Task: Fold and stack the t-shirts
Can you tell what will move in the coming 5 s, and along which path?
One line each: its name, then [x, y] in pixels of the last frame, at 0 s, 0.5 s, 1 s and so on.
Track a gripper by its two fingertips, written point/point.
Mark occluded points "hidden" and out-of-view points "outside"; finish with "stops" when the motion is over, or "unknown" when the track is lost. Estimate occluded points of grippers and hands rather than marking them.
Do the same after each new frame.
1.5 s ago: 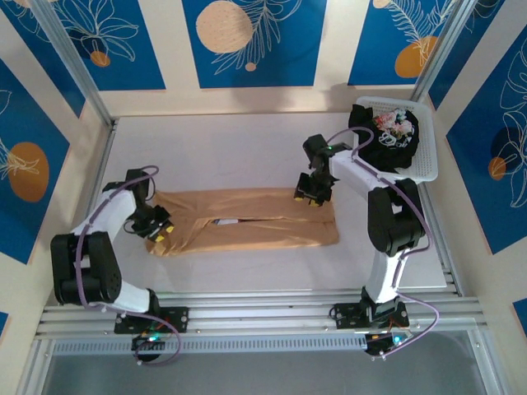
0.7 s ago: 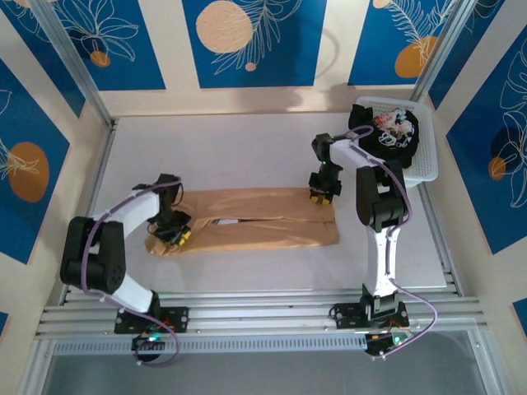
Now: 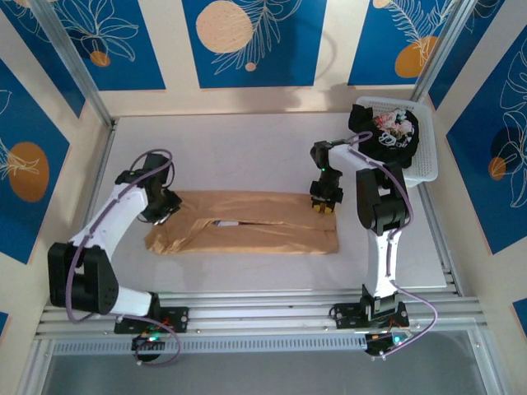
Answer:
tan t-shirt: [243, 222] [250, 212] [258, 202] [264, 193] [264, 193] [264, 193] [264, 193] [264, 194] [264, 191] [264, 180] [264, 172]
robot's left gripper: [168, 219]/[173, 214] [184, 231]/[188, 227] [217, 158]/[220, 155] [246, 138]/[252, 129] [220, 184]/[230, 177] [233, 257]/[243, 252] [227, 266]/[239, 261] [240, 263]/[242, 262] [239, 259]/[239, 259] [240, 211]/[240, 211] [240, 182]/[240, 182]
robot's right gripper: [320, 210]/[326, 212] [321, 213]/[327, 214] [307, 243]/[313, 245] [274, 240]/[283, 246] [302, 214]/[313, 224] [298, 242]/[310, 251] [290, 255]/[302, 261] [290, 257]/[291, 257] [291, 260]/[292, 260] [287, 216]/[288, 217] [287, 185]/[287, 185]

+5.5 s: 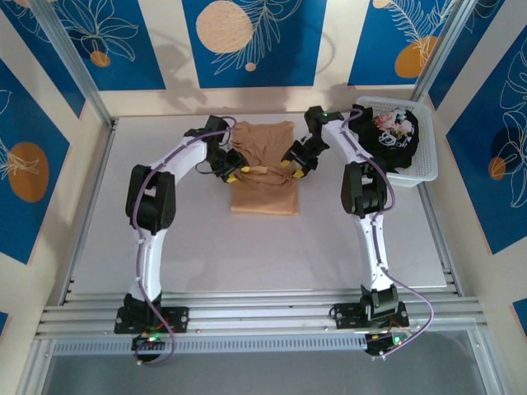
tan t-shirt: [264, 170] [264, 170] [266, 162] [268, 153] [266, 152] [258, 186] [253, 205] [253, 200] [252, 193] [251, 182] [251, 182]
robot's left gripper: [237, 178]/[246, 170] [220, 210]/[232, 198] [232, 216]/[240, 202] [245, 196]/[245, 196] [239, 155]/[239, 155] [230, 232]/[230, 231] [221, 247]/[221, 247] [222, 207]/[222, 207] [223, 174]/[223, 174] [216, 158]/[226, 147] [216, 200]/[222, 188]
robot's right gripper: [284, 167]/[293, 174] [296, 184]/[308, 193] [292, 209]/[302, 219] [292, 196]/[292, 196] [295, 157]/[295, 157] [295, 225]/[295, 225] [294, 241]/[294, 242] [288, 199]/[289, 199] [282, 164]/[282, 164] [282, 142]/[290, 152] [276, 161]/[281, 165]

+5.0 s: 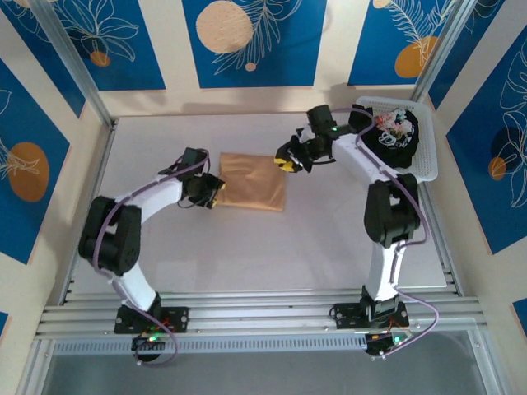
tan t-shirt: [251, 182] [251, 181] [251, 181] [251, 180] [251, 180] [251, 178] [218, 162] [176, 148] [159, 144] stops
robot's left gripper: [216, 200]/[222, 188] [222, 186]/[225, 179] [209, 191]/[213, 180] [223, 164]/[229, 153] [262, 213]/[269, 197] [268, 202]/[269, 196] [228, 175]/[228, 174] [182, 159]/[183, 158] [174, 166]/[177, 159] [161, 162]/[173, 137] [128, 200]/[152, 180]
robot's right gripper: [276, 161]/[281, 165] [264, 160]/[265, 161] [264, 160]/[266, 162] [269, 133]/[273, 137] [304, 166]/[309, 173] [308, 170]/[313, 177] [308, 173]/[313, 180] [308, 173]/[313, 180] [309, 163]/[314, 171] [323, 139]/[335, 161] [354, 160]/[376, 181]

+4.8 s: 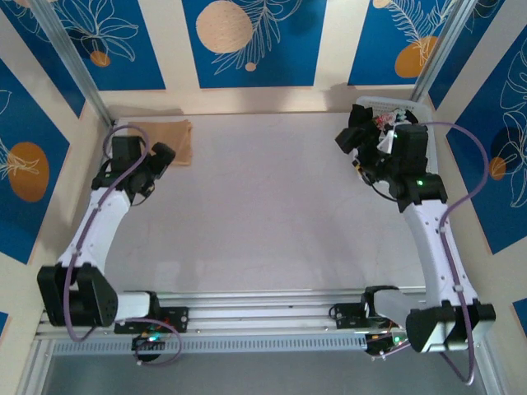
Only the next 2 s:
robot's left gripper: [152, 180]/[169, 155] [131, 221]/[159, 209] [143, 201]/[171, 196] [150, 195]/[179, 194] [151, 189]/[180, 188]
robot's right gripper: [338, 138]/[354, 160] [350, 198]/[376, 211] [339, 190]/[367, 195] [337, 186]/[364, 188] [337, 184]/[364, 186]

